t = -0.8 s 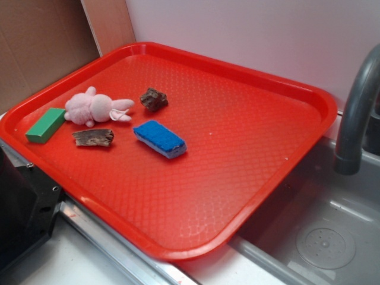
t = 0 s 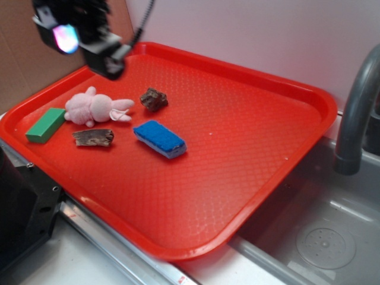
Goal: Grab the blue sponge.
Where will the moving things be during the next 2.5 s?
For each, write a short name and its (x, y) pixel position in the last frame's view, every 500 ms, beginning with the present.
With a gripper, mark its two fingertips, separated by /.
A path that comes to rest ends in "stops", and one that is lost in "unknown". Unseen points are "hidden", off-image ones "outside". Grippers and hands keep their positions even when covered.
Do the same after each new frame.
blue sponge: (160, 139) (160, 139) (161, 140) (144, 145) (138, 146) (138, 146)
robot's right gripper: (74, 55)/(110, 73) (145, 128)/(194, 122) (155, 150)/(195, 137) (136, 137)/(157, 133) (108, 90)/(123, 91) (102, 134)/(140, 138)

